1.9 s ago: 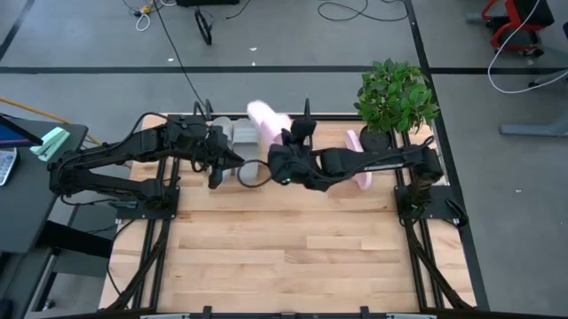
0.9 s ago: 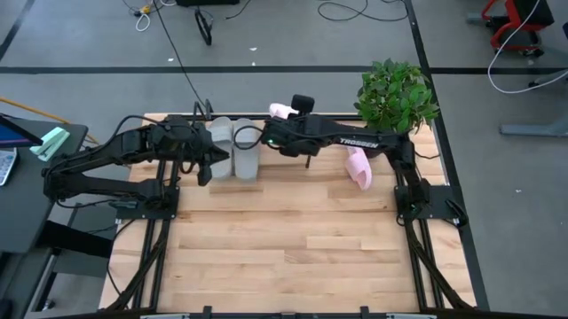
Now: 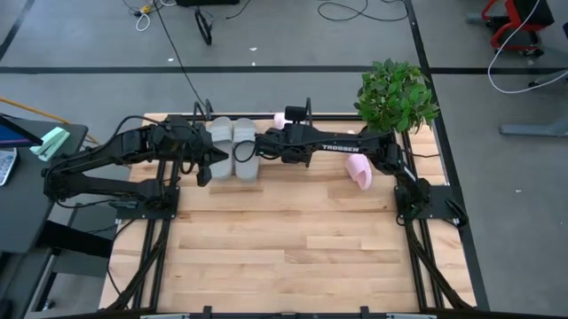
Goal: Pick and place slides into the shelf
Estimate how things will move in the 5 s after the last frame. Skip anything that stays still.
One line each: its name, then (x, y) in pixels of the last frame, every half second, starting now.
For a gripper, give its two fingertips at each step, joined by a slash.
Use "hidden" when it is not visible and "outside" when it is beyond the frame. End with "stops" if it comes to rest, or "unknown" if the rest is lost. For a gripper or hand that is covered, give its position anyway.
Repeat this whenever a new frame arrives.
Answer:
robot's right gripper: (294, 125)/(294, 125) (296, 126)/(296, 126) (298, 127)/(298, 127) (299, 124)/(299, 124) (304, 134)/(304, 134) (299, 147)/(299, 146) (294, 157)/(296, 152) (290, 160)/(292, 152) (309, 179)/(313, 170) (349, 186)/(355, 180) (361, 185)/(369, 182)

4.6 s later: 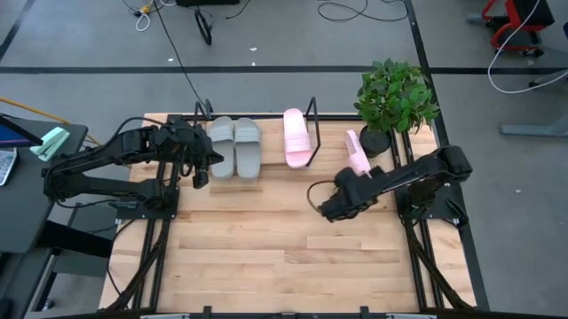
pink slide sandal: (358, 159) (358, 159) (358, 159) (358, 159) (358, 159) (358, 159) (358, 159) (336, 159) (327, 159) (313, 153) (298, 145)
green potted plant: (395, 105) (395, 105) (395, 105) (395, 105) (395, 105) (395, 105) (404, 105) (409, 107) stops
robot's right gripper: (355, 184)/(361, 180) (362, 184)/(370, 182) (360, 204)/(362, 197) (372, 193)/(368, 187) (375, 191)/(365, 183) (371, 185)/(358, 176) (365, 176)/(364, 174) (340, 180)/(339, 178) (333, 180)/(333, 178) (333, 163)/(333, 161) (311, 149)/(311, 147)

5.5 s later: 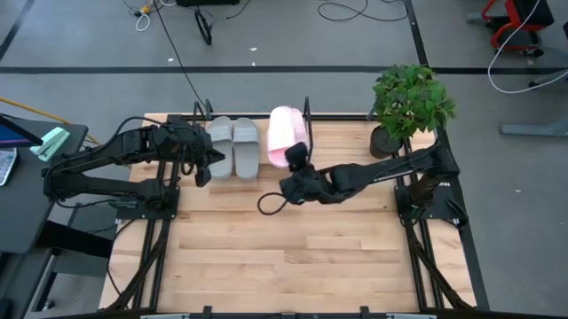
pink slide sandal: (282, 137) (268, 138) (267, 143) stops
robot's right gripper: (288, 160)/(287, 158) (274, 155)/(273, 153) (271, 154)/(271, 152) (271, 150)/(271, 148) (273, 145)/(273, 143) (273, 144)/(273, 142) (272, 143)/(272, 141) (273, 142)/(273, 139) (273, 143)/(274, 140) (274, 149)/(274, 147) (273, 151)/(273, 148)

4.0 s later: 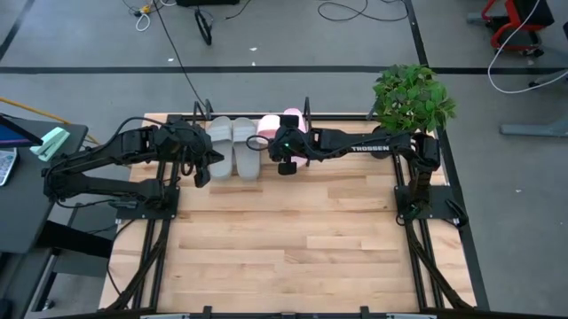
pink slide sandal: (270, 140) (270, 141) (270, 142) (271, 144) stops
robot's right gripper: (273, 143)/(274, 140) (274, 149)/(274, 147) (273, 151)/(273, 148) (273, 155)/(274, 152) (273, 173)/(273, 171) (275, 168)/(274, 165) (277, 170)/(277, 168) (276, 174)/(276, 171) (277, 179)/(276, 177) (277, 174)/(277, 170) (278, 174)/(277, 166)

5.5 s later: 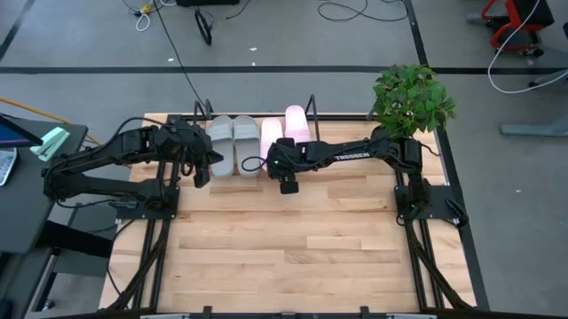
robot's left gripper: (223, 157)/(224, 159) (223, 157)/(224, 159) (223, 157)/(224, 159) (225, 161)/(225, 163) (228, 164)/(228, 165) (230, 162)/(230, 163) (231, 161)/(231, 163) (232, 163)/(232, 164) (230, 175)/(230, 175) (228, 180)/(228, 180) (229, 190)/(229, 190)
robot's right gripper: (277, 172)/(277, 161) (277, 175)/(275, 163) (276, 177)/(274, 162) (275, 175)/(273, 164) (275, 180)/(275, 175) (276, 178)/(276, 178) (275, 176)/(275, 176) (286, 193)/(286, 193) (312, 185)/(312, 185) (341, 195)/(341, 195) (345, 199)/(345, 199)

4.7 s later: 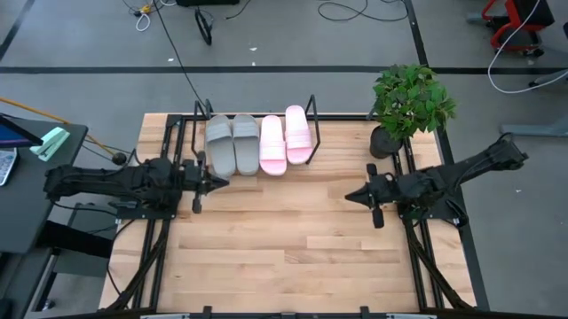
robot's left gripper: (229, 182)/(229, 183) (229, 190)/(229, 190) (227, 187)/(227, 187) (221, 184)/(221, 184) (217, 186)/(217, 186) (218, 189)/(218, 189) (218, 189)/(218, 189) (219, 189)/(219, 189) (219, 187)/(219, 188) (219, 185)/(219, 186) (219, 192)/(219, 192)
robot's right gripper: (344, 198)/(344, 198) (345, 200)/(345, 200) (345, 200)/(345, 200) (345, 200)/(345, 200) (345, 198)/(345, 198) (345, 198)/(345, 198) (346, 195)/(346, 195) (349, 190)/(349, 190) (357, 187)/(357, 187) stops

